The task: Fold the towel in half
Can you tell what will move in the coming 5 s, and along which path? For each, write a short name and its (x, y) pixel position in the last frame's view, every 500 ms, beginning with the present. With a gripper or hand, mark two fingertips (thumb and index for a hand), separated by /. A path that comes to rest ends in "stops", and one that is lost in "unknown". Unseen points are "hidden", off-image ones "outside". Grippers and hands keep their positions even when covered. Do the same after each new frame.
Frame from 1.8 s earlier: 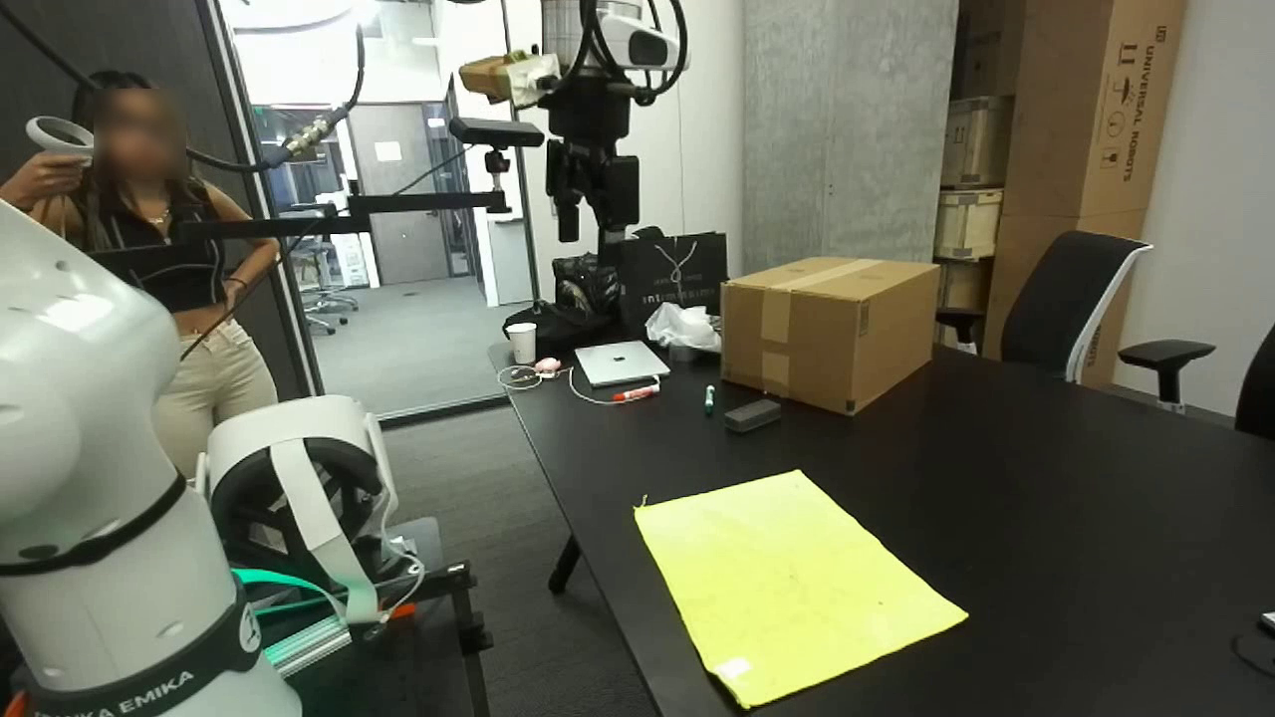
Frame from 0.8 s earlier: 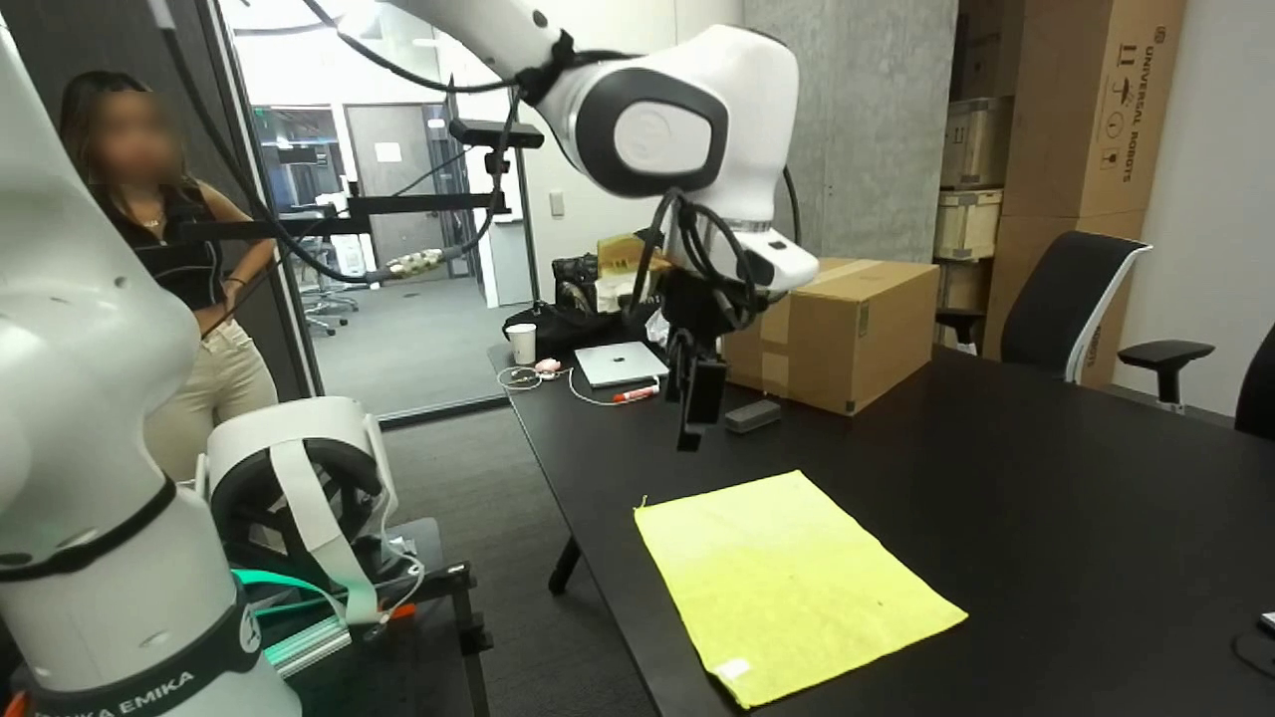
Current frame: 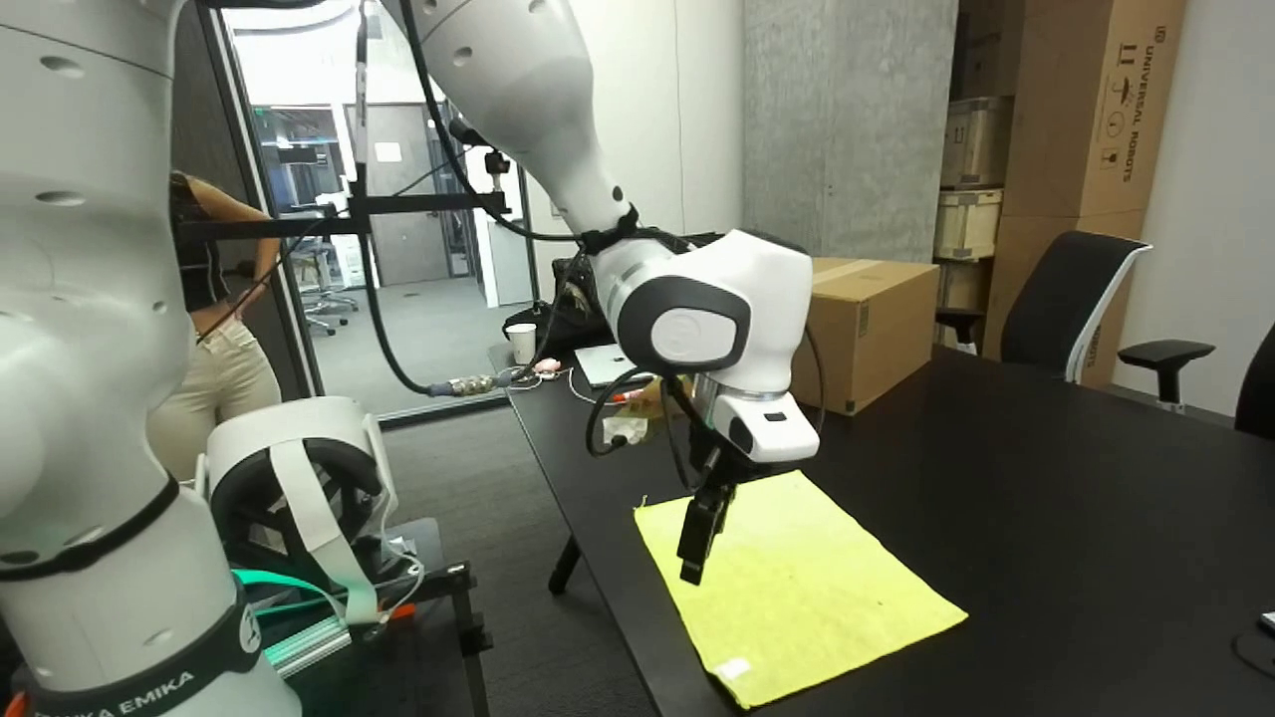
yellow towel: (789, 582) (789, 582) (789, 582) (789, 582) (789, 581) (789, 580) (789, 580) (786, 580) (779, 579) (774, 571) (763, 552)
human hand on the right: (219, 307)/(193, 333) (254, 322)/(249, 343) (285, 335)/(296, 352) (283, 334)/(293, 351) (285, 332)/(296, 350) (286, 332)/(298, 350) (284, 337)/(295, 355) (284, 341)/(294, 359) stops
gripper: (693, 580)/(713, 532) (694, 627)/(735, 585) (696, 659)/(745, 624) (712, 689)/(762, 655) (734, 697)/(784, 659) (728, 690)/(781, 652) (727, 692)/(780, 654) (739, 689)/(768, 664) (731, 664)/(735, 660) (704, 617)/(709, 611) (730, 560)/(732, 554)

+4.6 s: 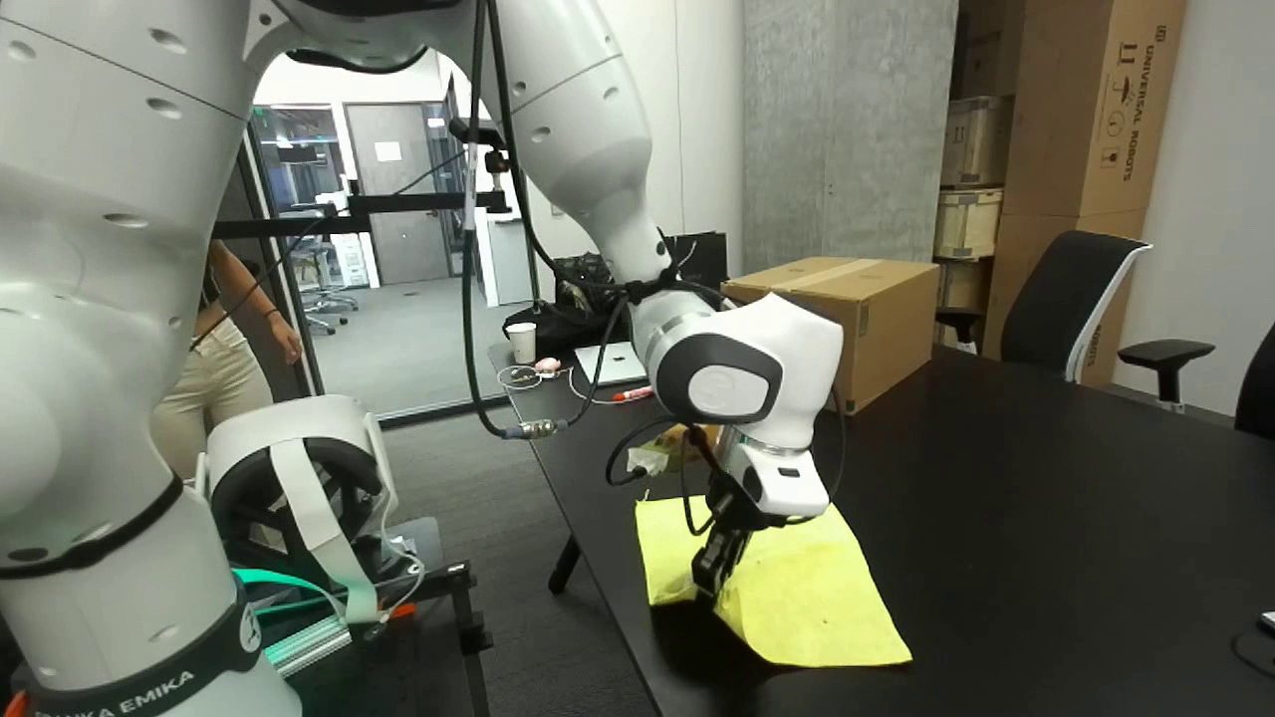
yellow towel: (773, 570) (760, 547) (748, 525) stops
human hand on the left: outside outside (225, 301)/(247, 311) (227, 299)/(250, 309) (210, 321)/(225, 331) (187, 362)/(201, 373) (174, 382)/(188, 394) (182, 386)/(198, 398) (184, 390)/(201, 400) (180, 395)/(197, 403) (175, 400)/(193, 406)
gripper: (705, 608)/(710, 603) (736, 543)/(737, 538) (722, 469)/(720, 465) (712, 461)/(705, 457) (733, 463)/(702, 449) (759, 507)/(720, 483) (755, 581)/(727, 540) (794, 592)/(767, 541) (825, 593)/(787, 540) (833, 594)/(790, 541) (825, 607)/(783, 553)

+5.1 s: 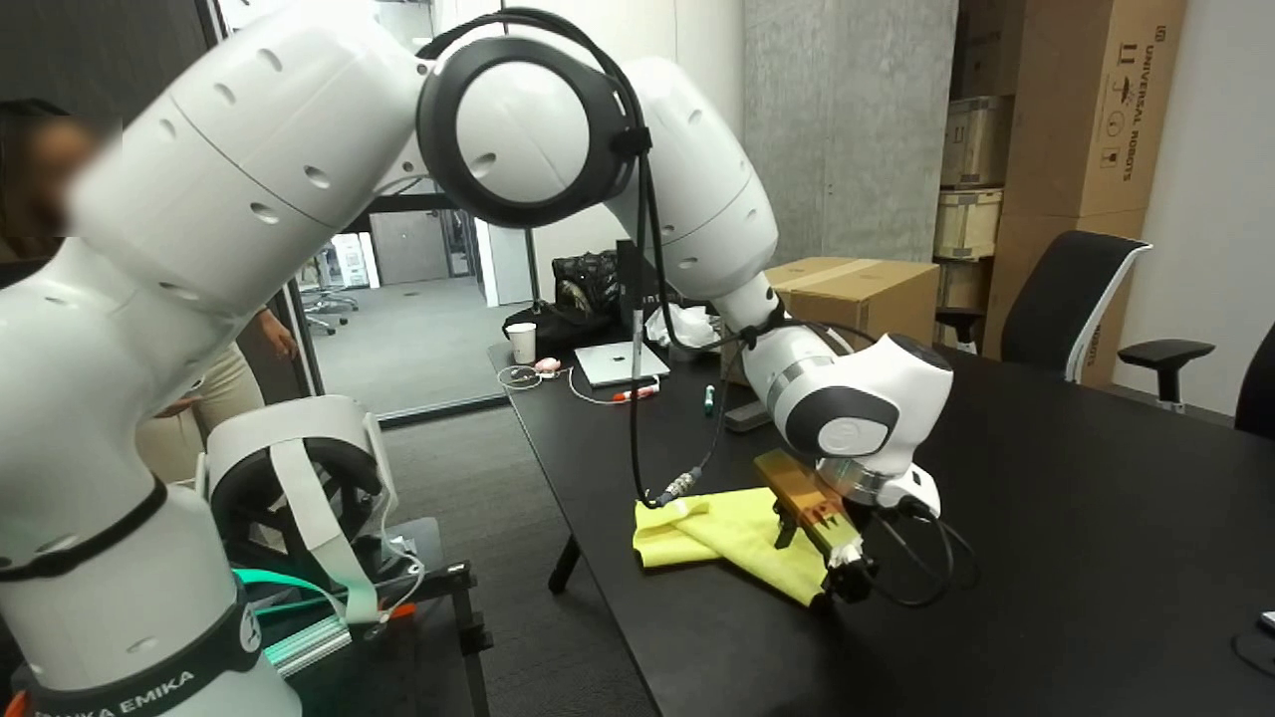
human hand on the left: (175, 400)/(193, 406) outside outside outside outside outside outside outside (271, 309)/(293, 317) (241, 315)/(259, 325) outside
human hand on the right: (275, 343)/(289, 361) (272, 346)/(284, 364) (268, 348)/(280, 366) (265, 350)/(279, 368) (266, 352)/(278, 370) (266, 354)/(278, 372) (267, 356)/(277, 374) (270, 356)/(280, 374) (273, 356)/(284, 373) (275, 361)/(287, 379) (281, 372)/(293, 390)
gripper: (825, 607)/(782, 552) (816, 595)/(774, 543) (810, 592)/(767, 541) (804, 591)/(761, 540) (785, 582)/(763, 557) (772, 570)/(768, 566) (778, 547)/(771, 541) (776, 471)/(770, 468) (768, 443)/(759, 440) (797, 438)/(762, 425) (842, 426)/(793, 408)

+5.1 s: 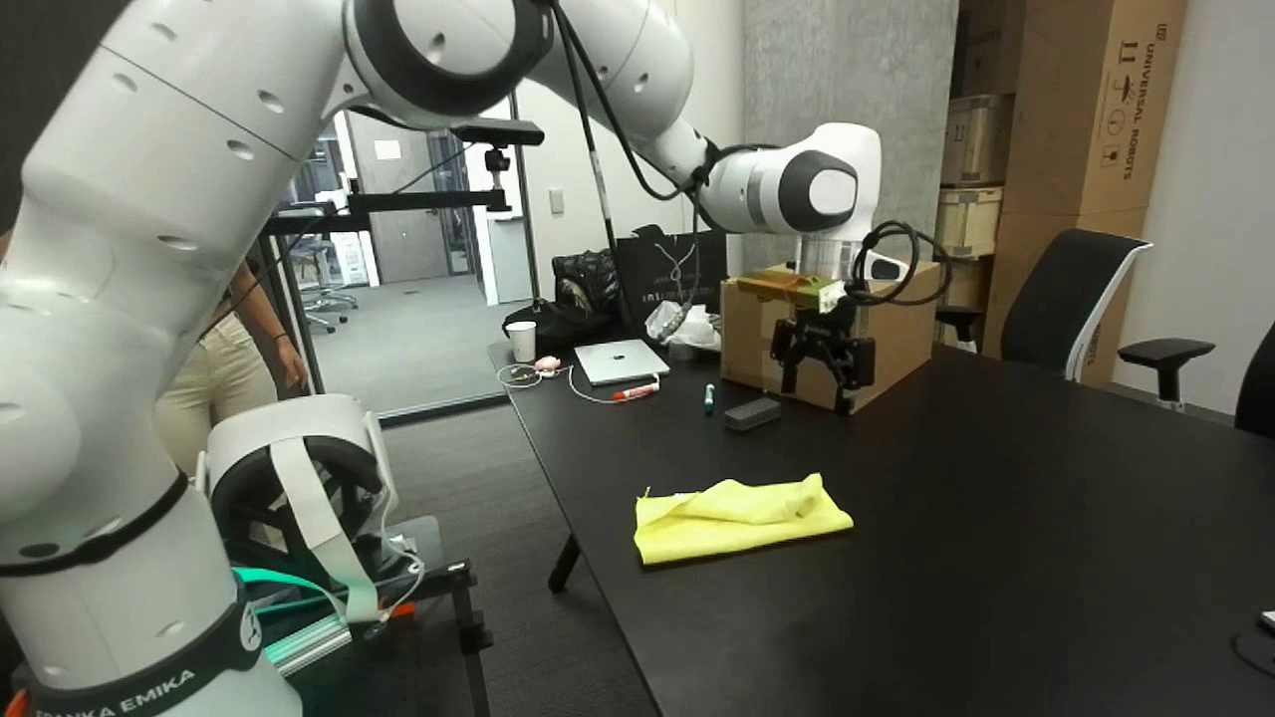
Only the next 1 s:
gripper: (842, 415)/(791, 396) (796, 337)/(745, 324) (700, 246)/(654, 243)

